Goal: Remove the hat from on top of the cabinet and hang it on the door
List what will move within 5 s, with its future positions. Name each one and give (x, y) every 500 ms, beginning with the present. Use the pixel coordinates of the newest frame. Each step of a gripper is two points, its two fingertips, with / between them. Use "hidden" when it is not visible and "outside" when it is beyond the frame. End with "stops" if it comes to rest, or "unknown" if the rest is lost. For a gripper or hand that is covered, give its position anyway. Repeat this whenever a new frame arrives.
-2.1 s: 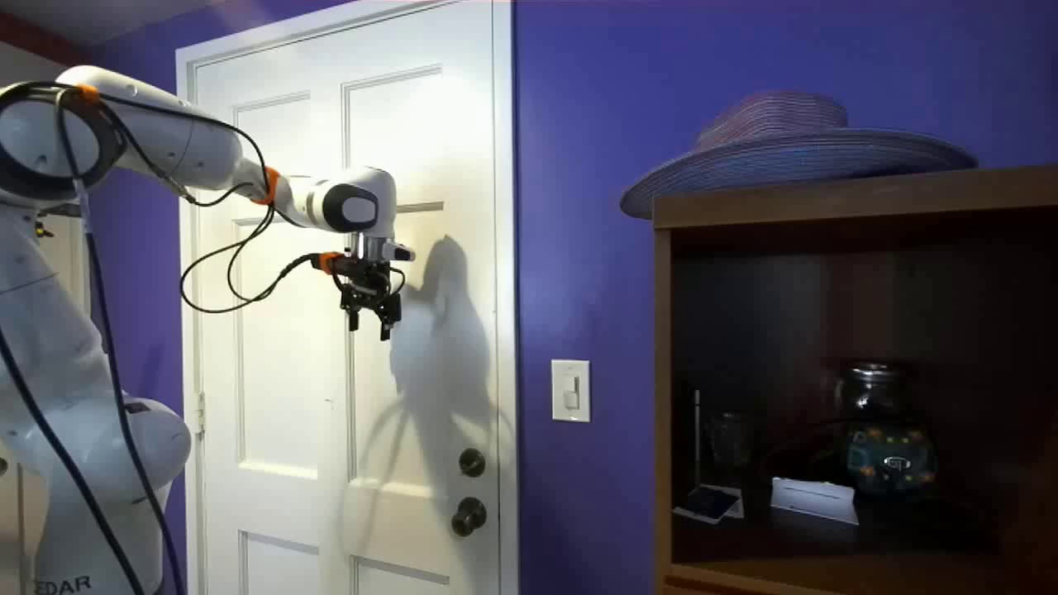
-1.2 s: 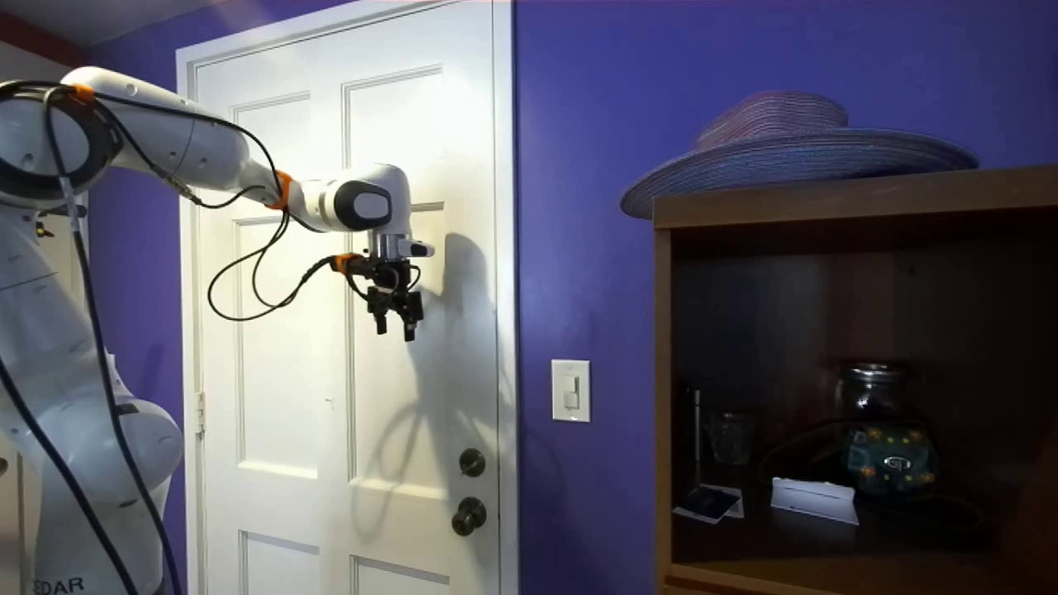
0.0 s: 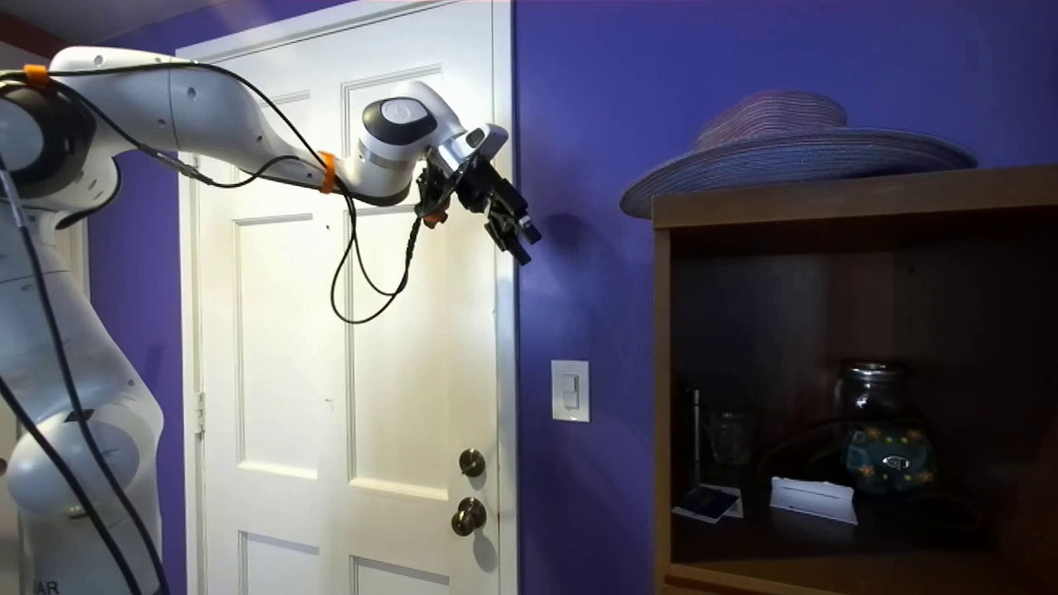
purple wide-brimmed hat: (793, 152) (793, 152) (793, 152) (793, 152) (793, 152) (796, 152) (805, 150) (821, 146) (838, 144) (855, 142) (855, 142)
gripper: (537, 240)/(528, 261) (544, 238)/(535, 259) (580, 189)/(569, 214) (643, 141)/(629, 172) (661, 138)/(647, 170) (686, 148)/(682, 172) (708, 148)/(704, 165) (724, 151)/(719, 165) (735, 164)/(730, 174) (738, 167)/(736, 169) (735, 149)/(733, 153)

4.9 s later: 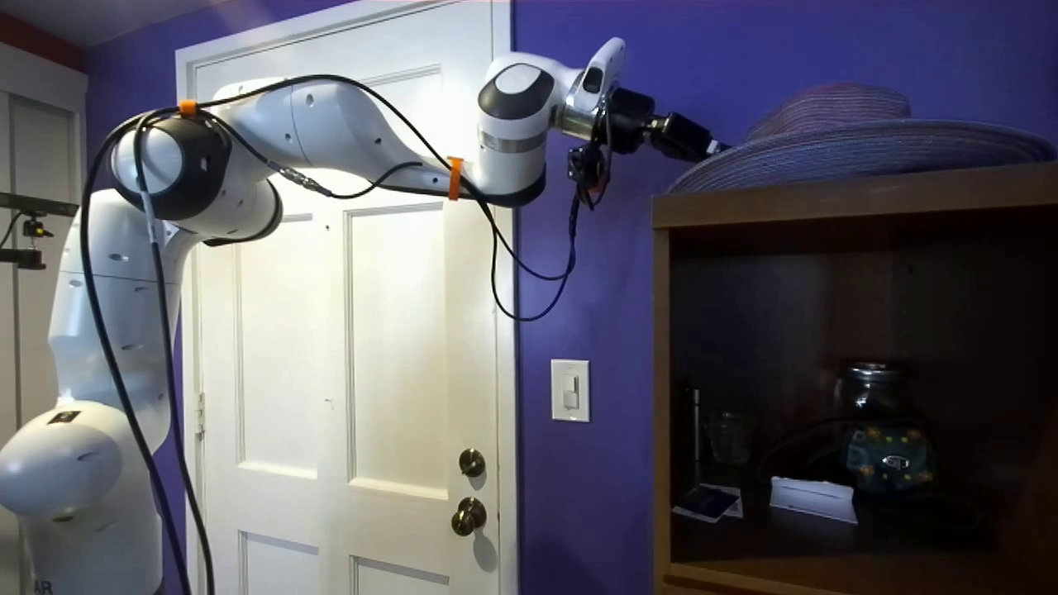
purple wide-brimmed hat: (855, 142) (855, 142) (871, 141) (888, 140) (904, 139) (913, 137) (888, 140) (828, 147) (803, 152) stops
gripper: (736, 156)/(735, 158) (732, 104)/(726, 117) (763, 122)/(751, 141) (781, 147)/(767, 161) (787, 157)/(780, 163) (781, 174)/(780, 176) (726, 192)/(722, 207) (675, 187)/(673, 215) (649, 194)/(649, 221) (677, 140)/(672, 169) (721, 129)/(707, 152)

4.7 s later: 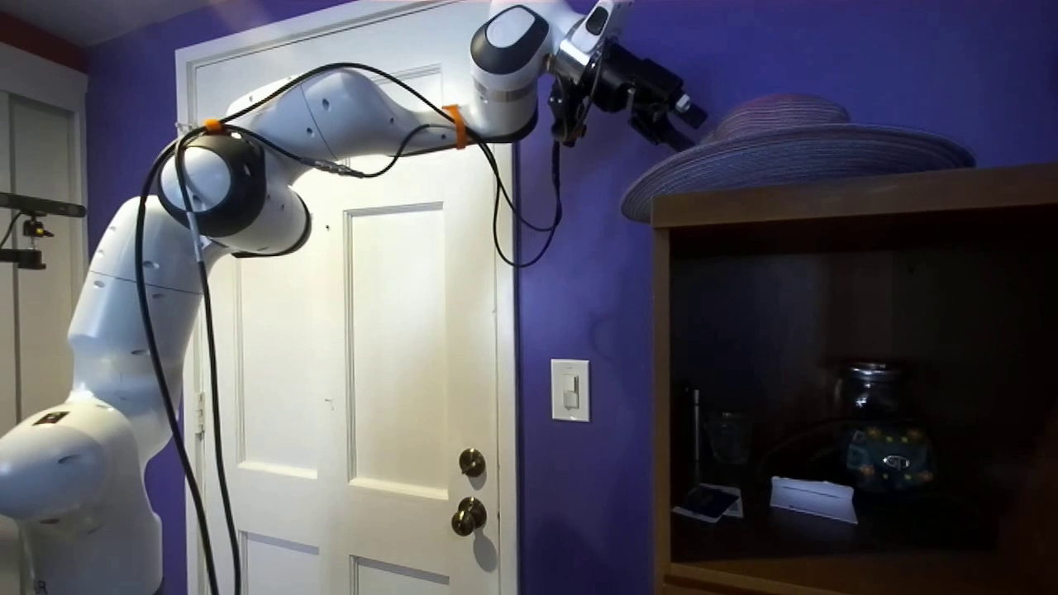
purple wide-brimmed hat: (793, 154) (803, 152) (812, 151) (791, 152) (719, 159) (675, 170) (645, 181) (614, 191) (581, 219) (548, 251) (529, 276)
gripper: (701, 121)/(690, 147) (736, 136)/(720, 159) (748, 159)/(737, 173) (721, 170)/(720, 172) (661, 171)/(661, 172) (610, 175)/(611, 176) (590, 196)/(591, 196) (585, 198)/(586, 198) (550, 196)/(550, 196) (533, 219)/(533, 219) (514, 240)/(515, 240)

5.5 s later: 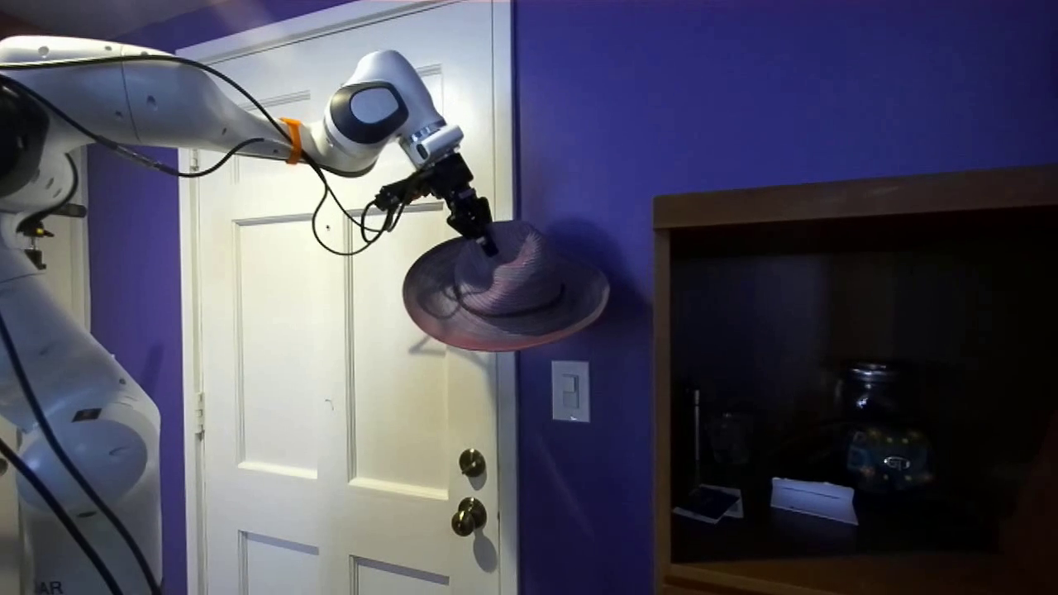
purple wide-brimmed hat: (506, 286) (444, 305) (419, 327) (403, 338) (387, 348) (374, 361) (362, 375) (360, 378) (351, 386) (340, 390) (334, 395)
gripper: (495, 252)/(495, 252) (437, 268)/(438, 268) (413, 290)/(414, 289) (407, 295)/(408, 294) (383, 309)/(384, 308) (370, 325)/(371, 324) (359, 339)/(360, 338) (357, 342)/(358, 341) (349, 349)/(350, 348) (333, 358)/(334, 357) (330, 362)/(332, 361)

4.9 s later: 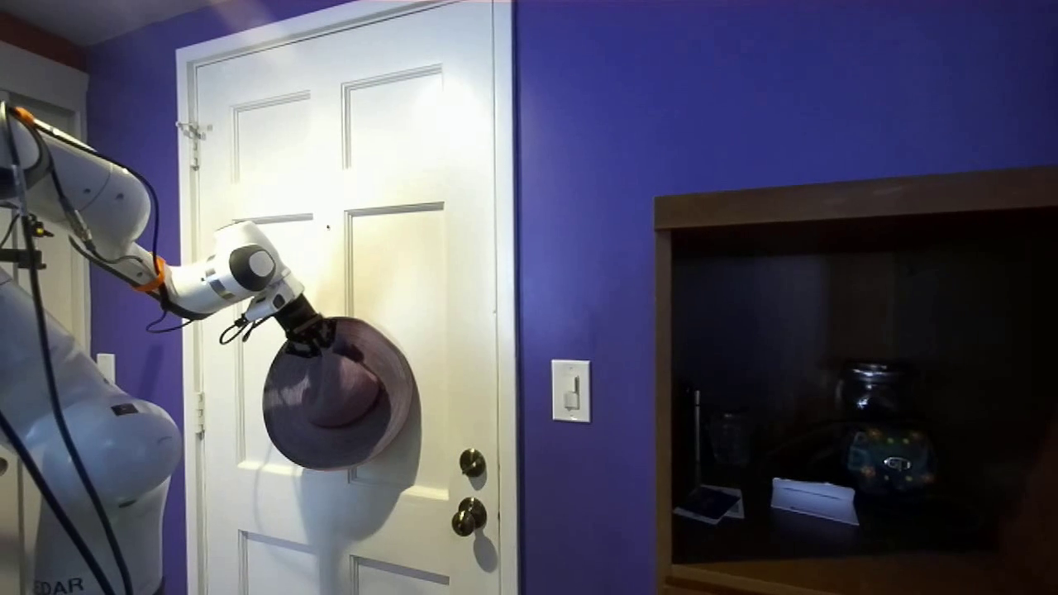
purple wide-brimmed hat: (337, 393) (326, 401) (320, 406) (323, 407) (323, 408) (322, 410) (322, 410) (322, 411) (321, 416) (315, 434) (319, 440)
gripper: (330, 362)/(332, 361) (321, 369)/(322, 368) (311, 374)/(312, 373) (311, 378)/(312, 377) (313, 381)/(314, 380) (309, 387)/(318, 381) (294, 397)/(319, 380) (285, 401)/(319, 381) (282, 404)/(317, 386) stops

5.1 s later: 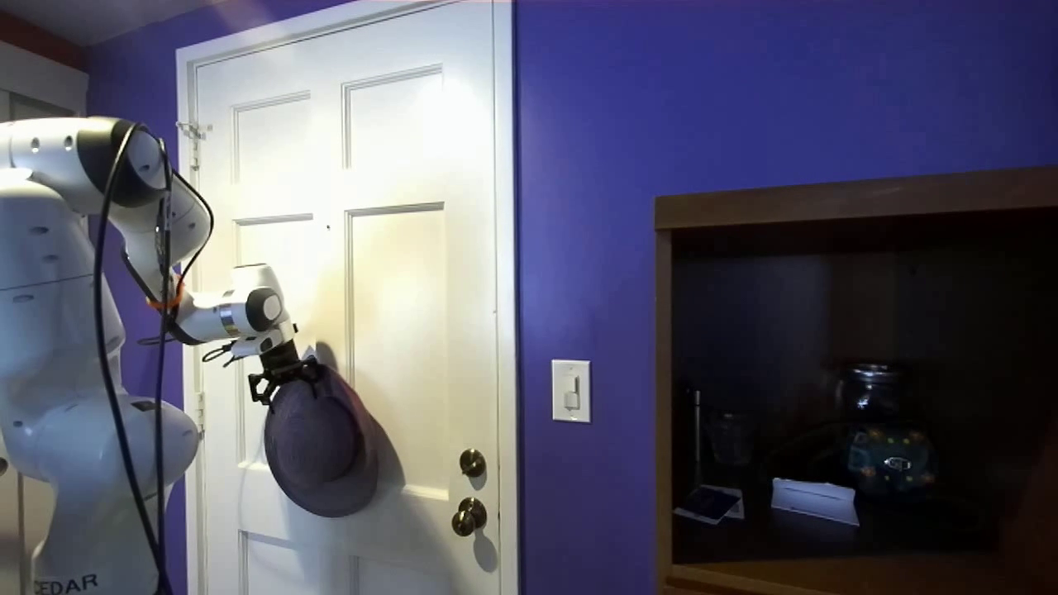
gripper: (275, 410)/(313, 395) (267, 411)/(306, 398) (263, 402)/(300, 391) (263, 386)/(293, 380) (269, 370)/(289, 367) (272, 365)/(291, 362) (267, 350)/(272, 356) (282, 326)/(269, 340) (296, 301)/(272, 318) (308, 286)/(286, 299) (306, 281)/(283, 287)

